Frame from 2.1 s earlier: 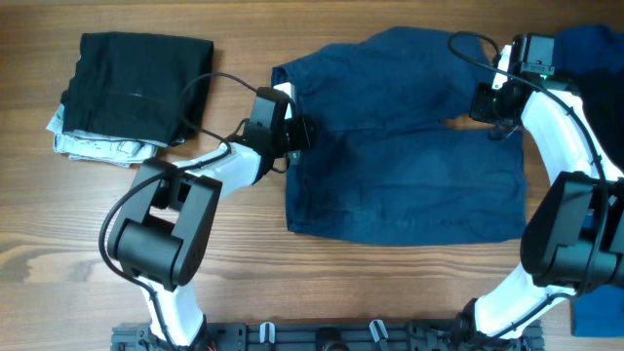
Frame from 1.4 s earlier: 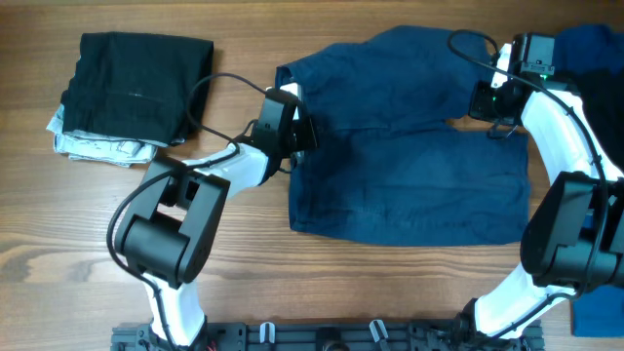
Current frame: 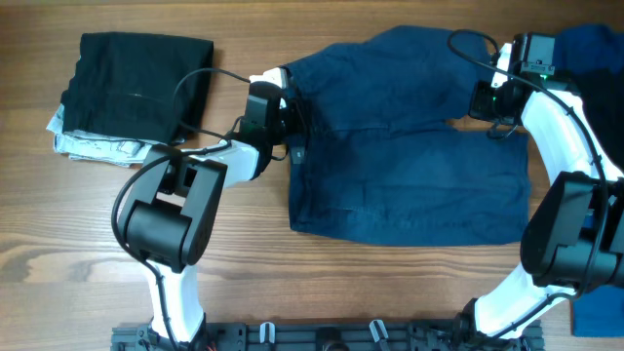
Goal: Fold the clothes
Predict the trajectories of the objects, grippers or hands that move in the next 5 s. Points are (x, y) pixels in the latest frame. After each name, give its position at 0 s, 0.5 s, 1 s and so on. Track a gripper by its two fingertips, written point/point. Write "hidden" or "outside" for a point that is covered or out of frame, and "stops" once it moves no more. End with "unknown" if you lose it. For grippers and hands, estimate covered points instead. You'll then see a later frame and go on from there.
dark blue shorts: (405, 141) (405, 141) (405, 141) (405, 141) (397, 143) (385, 145) (374, 147) (362, 150) (358, 153) stops
robot's left gripper: (298, 106)/(312, 103) (307, 113)/(321, 110) (313, 116)/(326, 113) (319, 117)/(319, 117) (293, 117)/(293, 117) (287, 122)/(287, 122) (272, 135)/(272, 135) (261, 148)/(261, 148) (255, 152)/(255, 152) (262, 128)/(262, 128) (263, 130)/(263, 130)
robot's right gripper: (475, 106)/(488, 108) (475, 106)/(488, 108) (475, 106)/(488, 108) (475, 106)/(487, 108) (469, 105)/(486, 108) (497, 70)/(507, 71) (471, 71)/(471, 71) (432, 81)/(433, 81) (429, 98)/(430, 98) (449, 120)/(449, 121) (481, 123)/(482, 123)

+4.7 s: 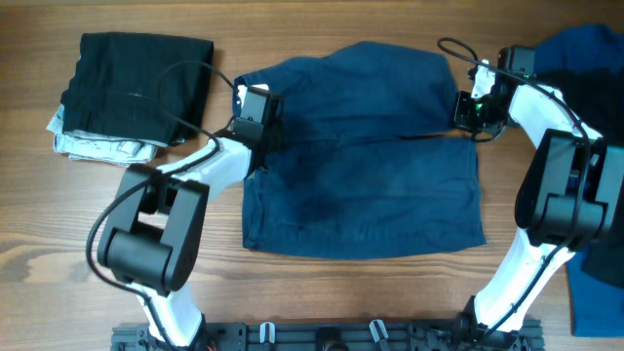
robot's left gripper: (265, 130)/(265, 130) (258, 133)/(258, 133) (257, 80)/(260, 80) (271, 96)/(271, 96) (245, 80)/(245, 80) (248, 68)/(248, 68) (232, 131)/(232, 130) (244, 173)/(244, 173) (245, 190)/(245, 190) stops
robot's right gripper: (453, 123)/(453, 123) (486, 119)/(487, 119) (456, 69)/(457, 69) (417, 77)/(417, 77) (429, 97)/(429, 97) (447, 85)/(460, 86) (471, 141)/(471, 141) (456, 170)/(457, 170) (461, 161)/(464, 162) (469, 201)/(476, 206) (443, 237)/(469, 258)

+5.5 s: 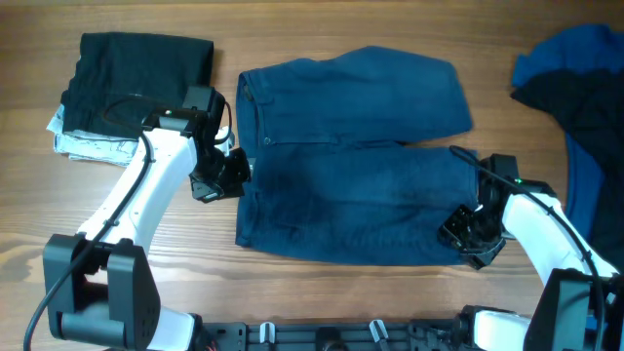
robot's left gripper: (242, 193)/(242, 193) (241, 194)/(243, 193) (239, 195)/(245, 193) (239, 196)/(245, 194) (240, 196)/(246, 194) (257, 209)/(268, 207) (244, 250)/(273, 238) (239, 256)/(270, 241) (248, 242)/(249, 242) (246, 245)/(246, 245) (252, 224)/(252, 224)
robot's right gripper: (442, 241)/(460, 258) (452, 233)/(475, 257) (447, 235)/(472, 263) (445, 235)/(469, 263) (454, 246)/(455, 247) (454, 245)/(454, 246) (452, 242)/(453, 242) (452, 241)/(452, 242) (451, 240)/(452, 240) (454, 239)/(454, 239) (477, 204)/(477, 204)

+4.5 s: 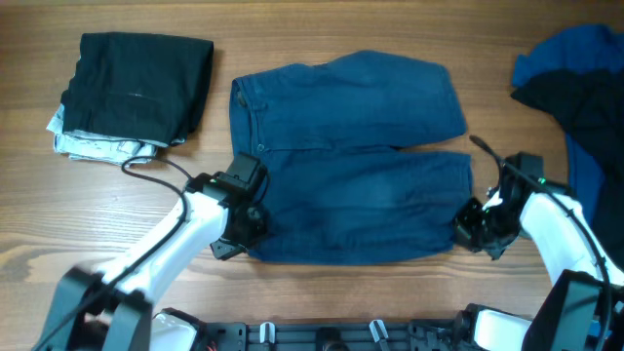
dark blue shorts: (352, 160) (351, 153) (350, 136) (347, 123) (336, 120) (333, 118) stops
robot's left gripper: (246, 245)/(246, 245) (252, 224)/(252, 224) (245, 167)/(245, 167) (227, 110)/(227, 110) (217, 99)/(217, 99) (223, 97)/(228, 94) (195, 62)/(227, 44) (248, 96)/(248, 96) (251, 88)/(251, 88) (241, 59)/(241, 59) (283, 84)/(283, 84)
robot's right gripper: (454, 239)/(454, 239) (477, 204)/(477, 204) (497, 145)/(497, 145) (464, 78)/(464, 78) (430, 66)/(431, 66) (420, 69)/(429, 72) (414, 58)/(443, 63) (408, 79)/(408, 79) (372, 76)/(372, 76) (373, 57)/(375, 57) (388, 107)/(388, 107)

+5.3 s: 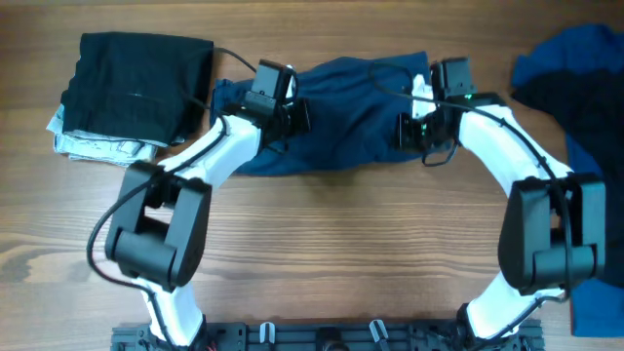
robot's left gripper: (305, 118)/(305, 118) (289, 124)/(289, 124) (274, 89)/(274, 89) (236, 122)/(236, 122) (237, 124)/(237, 124) (235, 77)/(235, 77) (241, 97)/(241, 97) (210, 82)/(224, 76) (217, 138)/(238, 129) (222, 149)/(247, 138) (208, 156)/(244, 137)
robot's right gripper: (395, 144)/(396, 144) (417, 149)/(417, 149) (437, 115)/(438, 115) (430, 120)/(430, 120) (439, 129)/(439, 129) (425, 58)/(430, 58) (404, 73)/(412, 73) (422, 81)/(444, 82) (439, 108)/(459, 110) (417, 112)/(417, 112) (350, 117)/(351, 116)

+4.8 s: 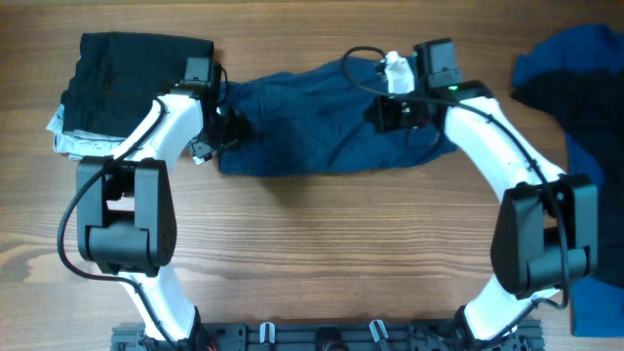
dark blue shorts: (337, 118) (336, 118) (335, 118) (335, 118) (332, 118) (325, 118) stops
robot's left gripper: (214, 154)/(247, 138) (210, 158)/(244, 140) (224, 155)/(245, 143) (238, 154)/(238, 153) (236, 149)/(236, 149) (229, 123)/(229, 123) (235, 117)/(235, 117) (238, 124)/(238, 124) (236, 128)/(236, 128) stops
robot's right gripper: (363, 115)/(364, 115) (339, 120)/(340, 120) (335, 130)/(335, 130) (335, 130)/(335, 130) (325, 140)/(325, 140) (317, 159)/(317, 159) (323, 107)/(323, 107) (305, 122)/(306, 122) (304, 108)/(305, 108) (298, 86)/(299, 86) (285, 97)/(285, 97)

